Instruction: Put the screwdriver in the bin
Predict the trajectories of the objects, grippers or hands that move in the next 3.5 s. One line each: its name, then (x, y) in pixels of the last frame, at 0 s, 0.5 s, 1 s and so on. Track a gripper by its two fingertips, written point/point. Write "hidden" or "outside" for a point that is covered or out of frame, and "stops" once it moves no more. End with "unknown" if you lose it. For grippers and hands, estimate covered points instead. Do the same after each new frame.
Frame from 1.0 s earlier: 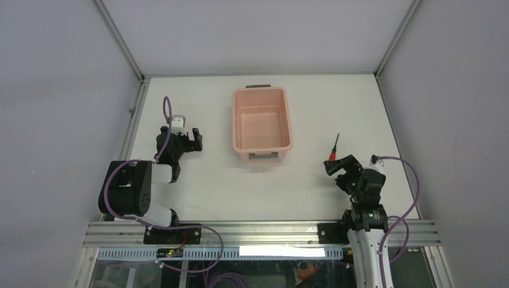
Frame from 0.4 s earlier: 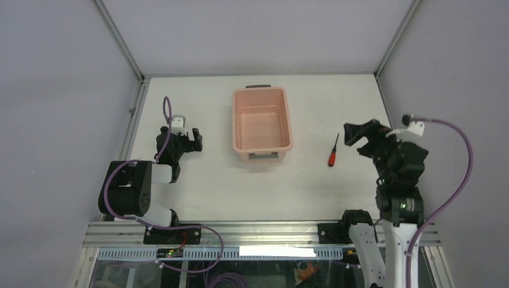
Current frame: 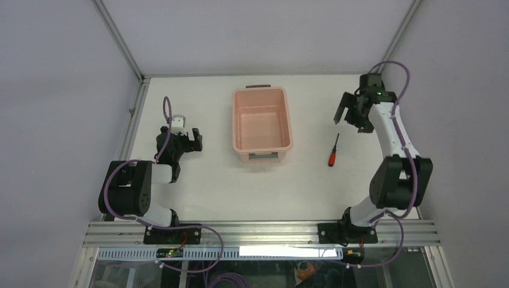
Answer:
red-handled screwdriver: (334, 151) (334, 150) (339, 130) (303, 124) (262, 132) (264, 137) stops
robot's right gripper: (338, 121)/(359, 129) (329, 154)/(339, 157) (337, 137)/(339, 137) (297, 99)/(299, 99) (262, 132)/(263, 132) (260, 142)/(269, 140) (255, 125)/(278, 121) (301, 108)/(326, 108)

